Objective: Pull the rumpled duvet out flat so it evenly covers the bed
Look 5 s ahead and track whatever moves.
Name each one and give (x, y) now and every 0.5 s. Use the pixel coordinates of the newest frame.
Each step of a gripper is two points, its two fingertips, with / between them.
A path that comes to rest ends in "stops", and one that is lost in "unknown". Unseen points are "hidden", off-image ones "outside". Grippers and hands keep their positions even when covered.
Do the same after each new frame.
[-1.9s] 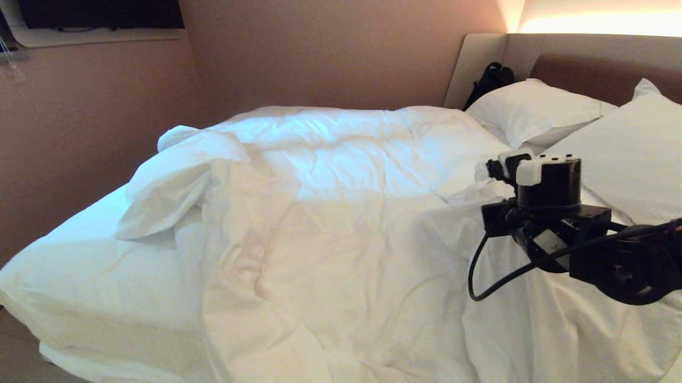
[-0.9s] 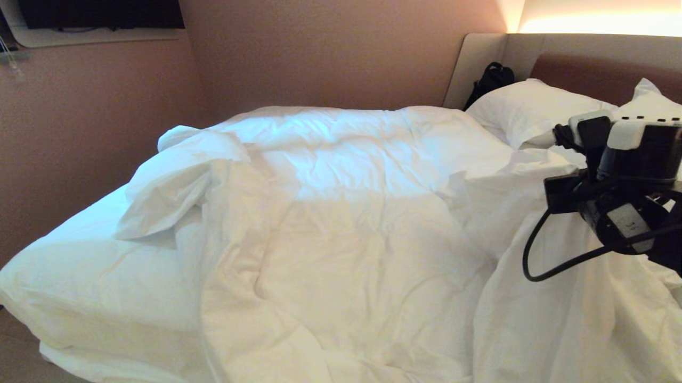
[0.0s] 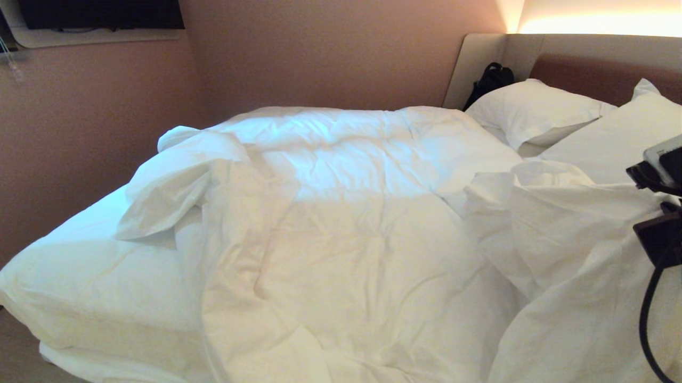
robot's right gripper: (658, 203)/(658, 203) (672, 219)/(672, 219) (661, 229)/(672, 223) (634, 243)/outside (600, 216)/(678, 176) (574, 197)/(660, 166) (525, 212)/(588, 190) (530, 217)/(532, 217) (510, 231)/(510, 231) (492, 241)/(492, 241) (481, 243)/(482, 243)

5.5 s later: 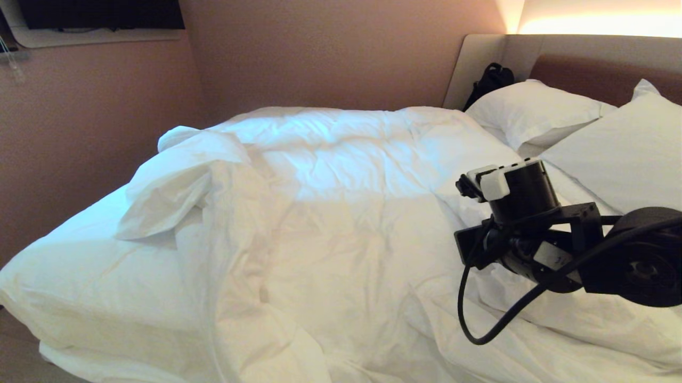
robot's right gripper: (470, 233)/(470, 233) (466, 241)/(466, 241) (474, 271)/(474, 271) (471, 277)/(471, 277) (464, 287)/(464, 287) (459, 290)/(462, 289) (442, 299)/(476, 287) (435, 315)/(479, 298) (427, 330)/(471, 305) (422, 314)/(466, 288) (422, 311)/(467, 284)

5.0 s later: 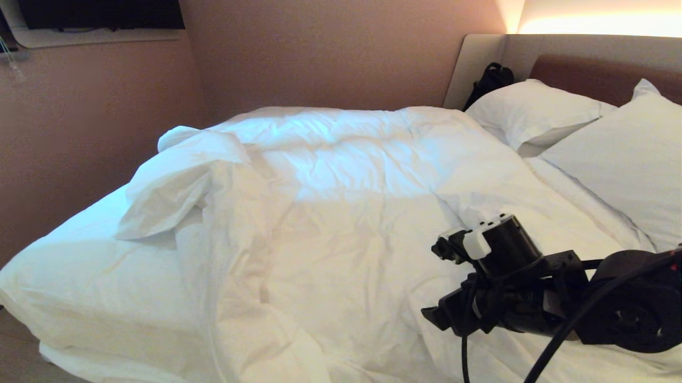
robot's right gripper: (422, 311)/(467, 284) (421, 323)/(465, 292) (424, 332)/(466, 297) (421, 335)/(463, 299) (419, 339)/(460, 302) (421, 342)/(462, 306) (419, 337)/(460, 303) (419, 339)/(459, 305) (423, 340)/(463, 306) (434, 330)/(453, 314) (449, 301)/(450, 301)

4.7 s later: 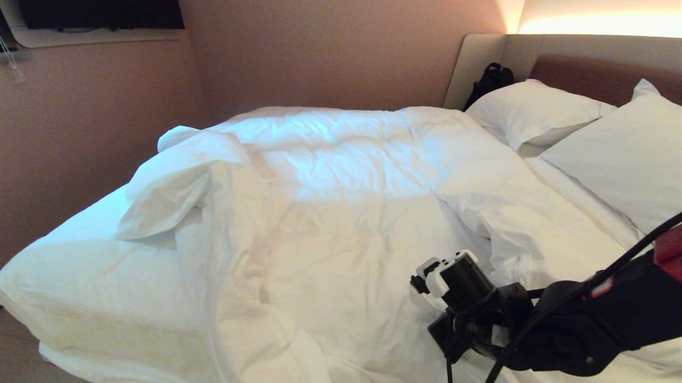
robot's right gripper: (444, 316)/(445, 315) (459, 285)/(459, 284) (488, 256)/(488, 256) (530, 233)/(530, 233) (564, 233)/(564, 233) (600, 233)/(600, 233) (640, 247)/(640, 247) outside outside outside outside

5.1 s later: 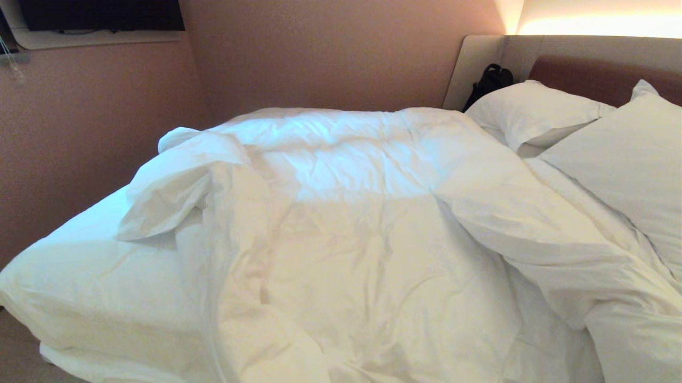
robot's right gripper: outside outside outside outside outside outside outside (615, 294)/(645, 313) (564, 289)/(564, 289) (554, 310)/(554, 310) (534, 350)/(534, 350)

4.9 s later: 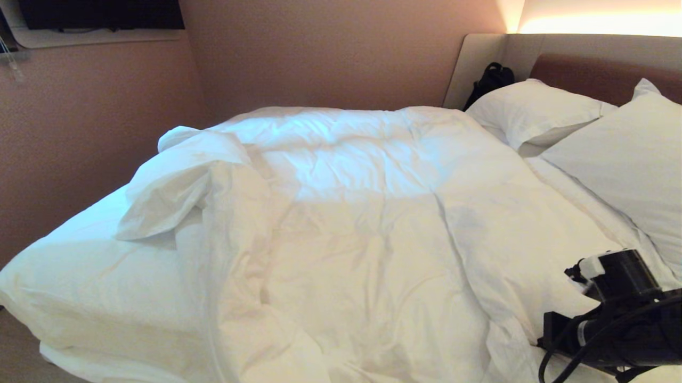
robot's right gripper: (535, 344)/(536, 344) outside outside (575, 370)/(575, 370) (622, 349)/(623, 349) (660, 343)/(660, 343) outside outside outside outside outside

